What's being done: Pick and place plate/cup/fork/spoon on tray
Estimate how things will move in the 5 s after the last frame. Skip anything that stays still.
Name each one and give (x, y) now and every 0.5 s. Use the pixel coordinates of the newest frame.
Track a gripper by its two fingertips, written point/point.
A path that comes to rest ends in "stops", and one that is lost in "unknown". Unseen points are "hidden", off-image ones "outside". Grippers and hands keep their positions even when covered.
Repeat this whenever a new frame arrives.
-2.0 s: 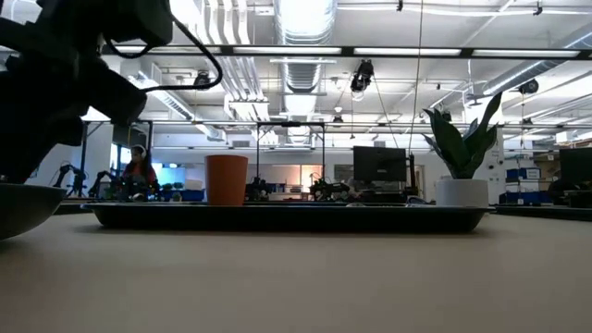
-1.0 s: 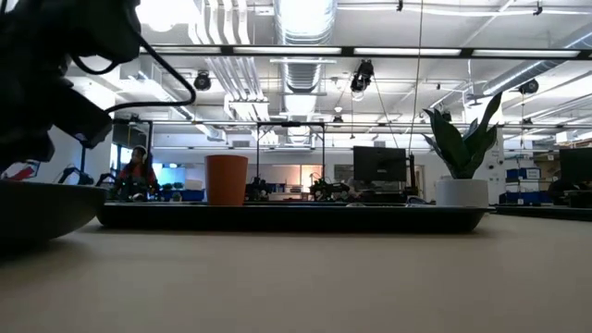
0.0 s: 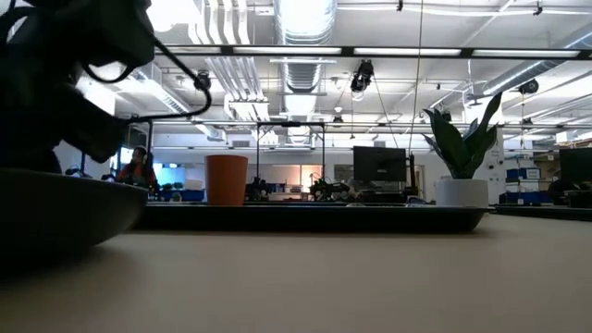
dark round plate: (51, 218) (153, 150) (214, 127) (273, 114) (298, 133) (265, 173) (260, 176) (257, 184) (254, 192) (248, 196) (279, 201)
orange cup: (227, 184) (227, 184) (227, 184) (227, 184) (227, 184) hidden hidden hidden (209, 182) stops
black tray: (288, 217) (288, 217) (288, 217) (288, 217) (288, 217) (288, 217) (288, 217) (281, 218) (275, 219) stops
robot's left gripper: outside (104, 148)/(104, 148) (159, 123)/(159, 123) (195, 126)/(195, 126) (225, 138)/(225, 138) (202, 165)/(202, 165) (201, 167)/(201, 167) (195, 193)/(195, 193) (195, 196)/(195, 196) (187, 196)/(189, 195) (199, 181)/(208, 173)

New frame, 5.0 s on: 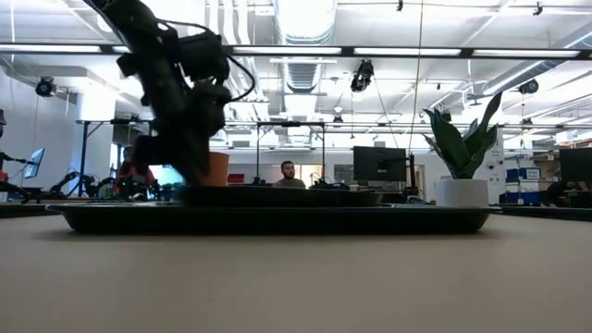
dark round plate: (279, 201) (280, 202) (280, 202) (280, 202) (280, 202) (280, 202) (280, 202) (279, 202) (278, 202) (271, 202) (244, 202)
robot's left gripper: (199, 181)/(208, 173) (190, 136)/(198, 125) (185, 73)/(191, 63) (174, 53)/(179, 44) (162, 57)/(166, 49) (161, 60)/(165, 51) (161, 60)/(165, 51) (163, 63)/(167, 54) stops
robot's right gripper: outside (374, 27)/(374, 27) (391, 147)/(391, 147) (360, 157)/(360, 157) (333, 145)/(333, 145) (341, 164)/(342, 164) (358, 193)/(359, 193) (342, 176)/(342, 176) (361, 189)/(361, 189) (354, 199)/(354, 199) (335, 190)/(335, 190)

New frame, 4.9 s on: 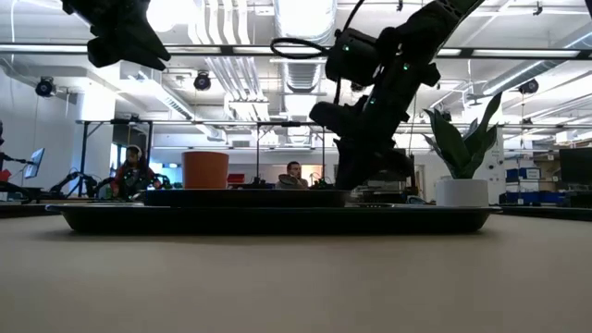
orange cup: (205, 182) (205, 182) (205, 182) (205, 182) (205, 182) (205, 182) (190, 183) (190, 183) (190, 183) (192, 183) (195, 183)
robot's right gripper: (338, 192)/(338, 192) (335, 187)/(336, 187) (332, 184)/(332, 184) (305, 189)/(305, 189) (281, 160)/(281, 160) (233, 176)/(233, 176) (216, 173)/(216, 173) (257, 196)/(257, 196) (275, 201)/(275, 201) (273, 206)/(273, 206) (278, 203)/(278, 203)

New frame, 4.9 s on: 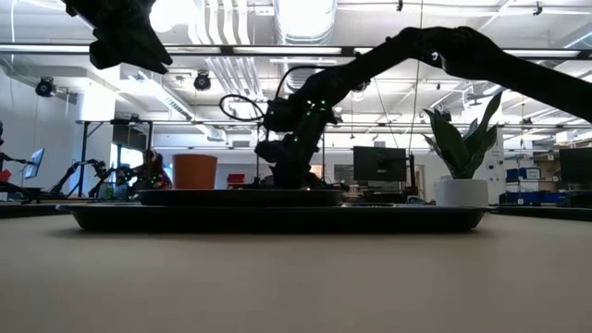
robot's right gripper: (276, 203)/(276, 203) (302, 199)/(302, 199) (348, 179)/(348, 179) (365, 180)/(366, 180) (379, 189)/(379, 189) (387, 206)/(387, 206) (373, 208)/(373, 208) (376, 210)/(376, 210) (378, 204)/(378, 204) (387, 203)/(387, 203) (386, 211)/(386, 211)

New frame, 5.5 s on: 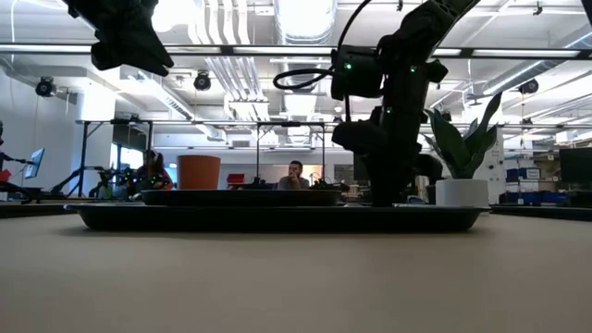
robot's right gripper: (378, 211)/(378, 211) (370, 205)/(370, 205) (379, 202)/(379, 202) (389, 210)/(389, 210) (381, 215)/(381, 215) (382, 215)/(382, 215) (382, 215)/(382, 215) (374, 190)/(374, 190) (366, 207)/(366, 207) stops

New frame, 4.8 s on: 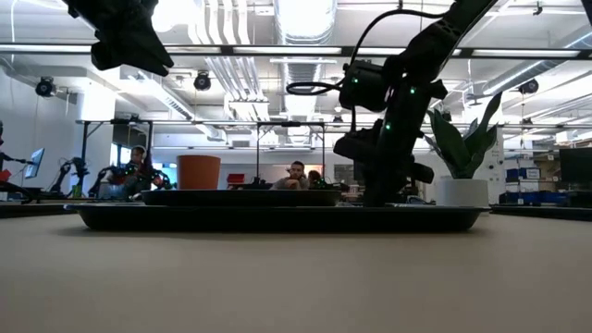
orange cup: (199, 184) (199, 184) (199, 184) (199, 184) (199, 184) (199, 184) (199, 184) (199, 184) (194, 183) (185, 182) (176, 180)
robot's left gripper: (167, 71)/(171, 63) (167, 71)/(171, 63) (167, 71)/(171, 63) (167, 71)/(171, 63) (166, 75)/(171, 69) (189, 100)/(191, 100) (221, 101)/(221, 101) (209, 92)/(209, 92) (200, 90)/(200, 90) (200, 91)/(200, 91) (197, 97)/(197, 97)
robot's right gripper: (368, 210)/(368, 210) (380, 212)/(380, 212) (380, 211)/(380, 211) (351, 179)/(351, 179) (335, 160)/(335, 160) (328, 137)/(328, 137) (343, 173)/(343, 173) (305, 206)/(305, 206) (285, 213)/(285, 213) (280, 215)/(280, 215) (278, 219)/(278, 219)

